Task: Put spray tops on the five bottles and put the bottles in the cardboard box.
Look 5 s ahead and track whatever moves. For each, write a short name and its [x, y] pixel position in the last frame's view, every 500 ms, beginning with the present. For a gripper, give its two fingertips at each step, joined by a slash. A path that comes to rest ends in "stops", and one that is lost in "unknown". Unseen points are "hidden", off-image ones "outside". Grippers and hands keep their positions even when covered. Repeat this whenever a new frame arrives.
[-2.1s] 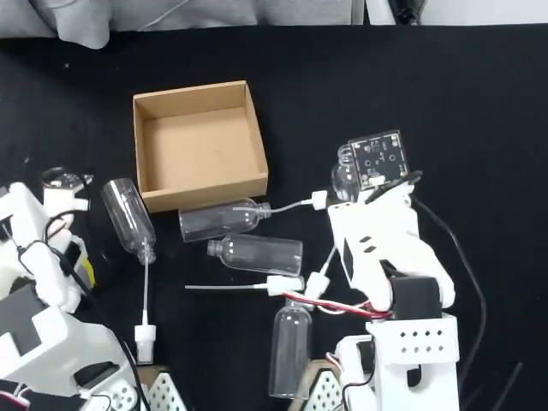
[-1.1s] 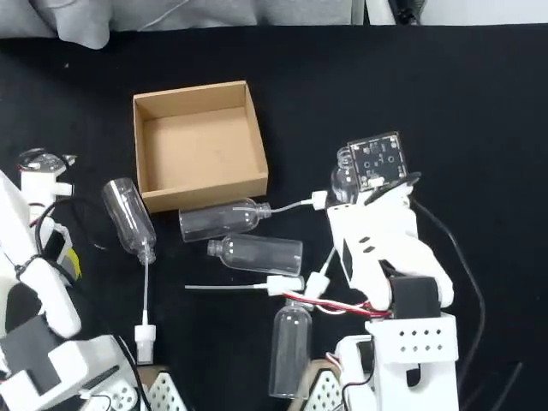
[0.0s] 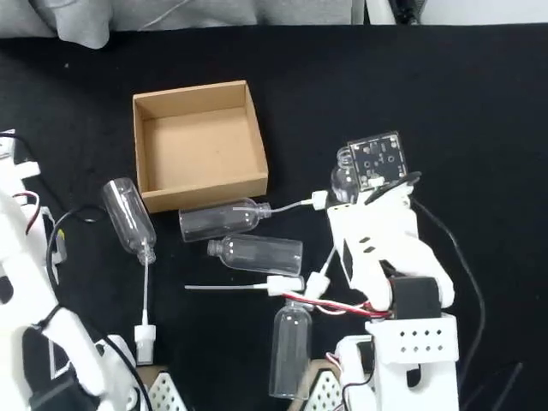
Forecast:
clear plastic bottle: [347, 187] [346, 188] [345, 188] [345, 188] [344, 187] [343, 188] [338, 190] [330, 191] [319, 192] [302, 180] [284, 167]
white spray top with tube: [49, 301] [62, 286] [80, 276] [89, 272] [108, 255] [152, 234] [152, 226] [147, 213] [142, 195] [129, 169] [127, 148]
left gripper: [62, 233]/[46, 238] [56, 215]/[41, 223] [61, 203]/[47, 214] [66, 199]/[51, 211] [89, 185]/[74, 196] [142, 163]/[126, 172] [131, 161]/[116, 172] [124, 157]/[109, 169] [118, 145]/[104, 157] [101, 123]/[88, 135] [89, 106]/[77, 118]
right gripper: [333, 187]/[365, 183] [332, 188]/[364, 184] [331, 188]/[363, 184] [330, 188]/[362, 184] [330, 188]/[361, 184] [329, 190]/[360, 186] [322, 192]/[354, 187] [314, 194]/[346, 187] [302, 197]/[334, 187] [282, 188]/[317, 174] [260, 173]/[300, 153]

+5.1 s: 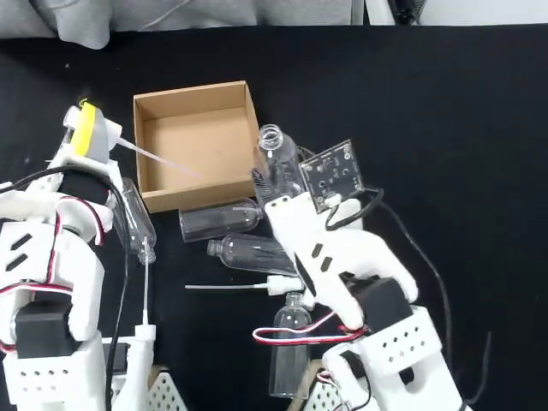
clear plastic bottle: [281, 164] [263, 176] [245, 199] [235, 211] [232, 214] stops
white spray top with tube: [127, 145] [97, 154] [97, 157] [111, 163] [130, 171] [152, 179] [162, 182] [185, 188] [192, 193] [210, 203] [216, 205]
left gripper: [86, 103]/[75, 116] [43, 121]/[35, 133] [41, 125]/[34, 137] [61, 128]/[52, 140] [88, 133]/[78, 145] [120, 137]/[107, 149] [130, 138]/[116, 151] [164, 142]/[148, 154] [174, 147]/[155, 159] [200, 158]/[175, 166] [211, 157]/[183, 163]
right gripper: [255, 170]/[296, 149] [240, 183]/[280, 160] [225, 209]/[261, 184] [217, 221]/[251, 195] [214, 225]/[247, 197] stops

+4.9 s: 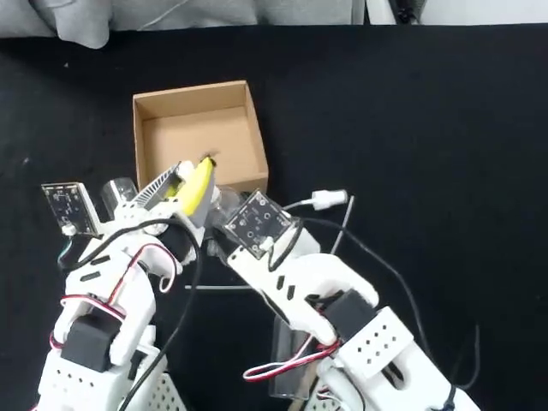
white spray top with tube: [216, 205] [216, 206] [217, 207] [218, 207] [218, 207] [215, 203] [214, 195] [218, 193] [225, 196] [231, 201] [237, 206]
left gripper: [211, 158]/[183, 163] [212, 157]/[182, 163] [212, 157]/[181, 164] [184, 141]/[154, 154] [170, 137]/[140, 152] [147, 135]/[118, 153] [145, 138]/[116, 157] [169, 145]/[138, 158] [192, 153]/[161, 161] [206, 161]/[175, 165] [221, 169]/[188, 169]
right gripper: [214, 226]/[246, 197] [214, 227]/[245, 198] [213, 229]/[245, 199] [213, 229]/[245, 199] [213, 229]/[245, 199] [210, 224]/[242, 191] [206, 216]/[239, 182] [206, 214]/[241, 179] [209, 216]/[244, 181] [210, 219]/[245, 183] [211, 222]/[247, 185]

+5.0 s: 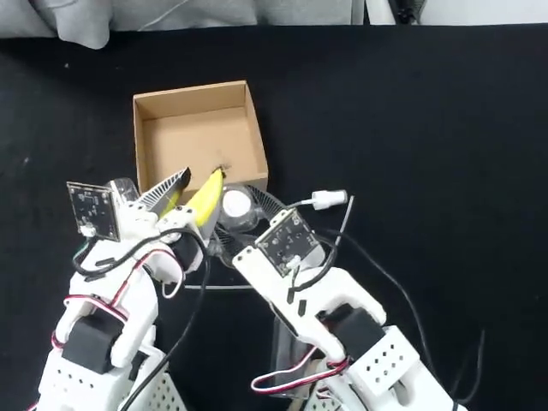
clear plastic bottle: [238, 210] [239, 209] [240, 208] [241, 206] [241, 206] [241, 206] [263, 195] [285, 183] [299, 177] [303, 175] [303, 175]
white spray top with tube: [237, 206] [239, 205] [240, 204] [241, 202] [242, 202] [242, 202] [267, 189] [291, 176] [307, 169] stops
cardboard box: [200, 146] [200, 146] [200, 146] [200, 146] [200, 146] [200, 146] [206, 144] [211, 142] [226, 140] [229, 154] [227, 156]
clear plastic bottle: [223, 220] [223, 220] [223, 220] [223, 220] [223, 220] [223, 220] [223, 220] [223, 220] [223, 220] [226, 232] [226, 233]
left gripper: [221, 169]/[188, 169] [199, 160]/[169, 163] [177, 152]/[150, 157] [155, 144]/[130, 152] [152, 148]/[130, 153] [149, 152]/[129, 155] [158, 155]/[139, 157] [168, 158]/[149, 159] [190, 168]/[171, 166] [188, 183]/[170, 178] [180, 174]/[161, 171]
right gripper: [211, 222]/[247, 185] [214, 220]/[250, 185] [217, 218]/[253, 184] [220, 217]/[256, 184] [220, 217]/[256, 184] [220, 217]/[256, 184] [242, 201]/[282, 177] [264, 186]/[308, 170] [277, 179]/[325, 164] stops

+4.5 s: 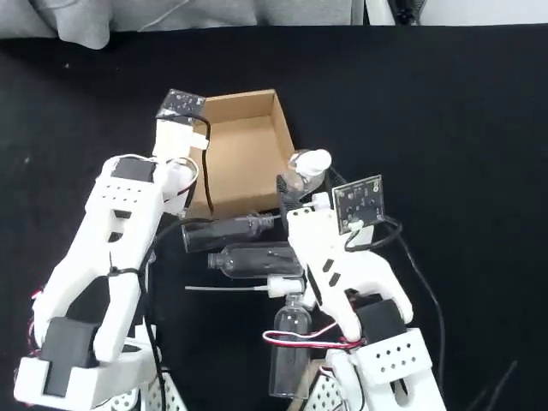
clear plastic bottle: [303, 175] [303, 175] [303, 175] [303, 175] [303, 175] [301, 178] [303, 165] [291, 151] [271, 141] [250, 130] [227, 117]
white spray top with tube: [310, 167] [310, 167] [310, 167] [310, 167] [309, 167] [307, 170] [309, 158] [296, 135] [272, 124] [248, 111] [225, 97]
left gripper: [188, 183]/[170, 178] [180, 174]/[161, 171] [171, 165]/[152, 165] [147, 153]/[127, 156] [111, 164]/[91, 171] [116, 188]/[98, 197] [122, 194]/[103, 203] [122, 197]/[104, 205] [120, 198]/[101, 207] [118, 199]/[99, 208] [115, 200]/[96, 208]
right gripper: [279, 176]/[326, 163] [279, 176]/[326, 163] [279, 176]/[326, 163] [279, 176]/[326, 163] [279, 176]/[326, 163] [277, 180]/[323, 166] [276, 169]/[330, 154] [267, 148]/[314, 132] [247, 142]/[291, 125] [228, 134]/[268, 117] [208, 123]/[246, 107]

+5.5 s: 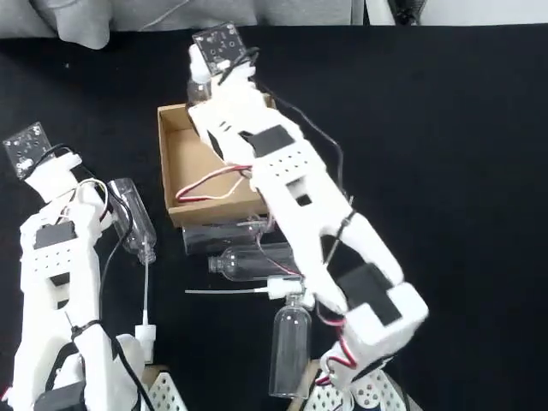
clear plastic bottle: [205, 104] [184, 107] [177, 111] [179, 115] [181, 118] [184, 120] stops
white spray top with tube: [201, 82] [179, 88] [171, 94] [174, 97] [177, 99] [180, 101] stops
right gripper: [188, 113]/[223, 97] [170, 117]/[203, 101] [163, 122]/[196, 105] [165, 128]/[199, 109] [168, 133]/[204, 113] [171, 139]/[209, 117] [175, 148]/[215, 124] [183, 156]/[223, 132] [190, 164]/[231, 140] [203, 176]/[242, 150] [219, 190]/[253, 158]

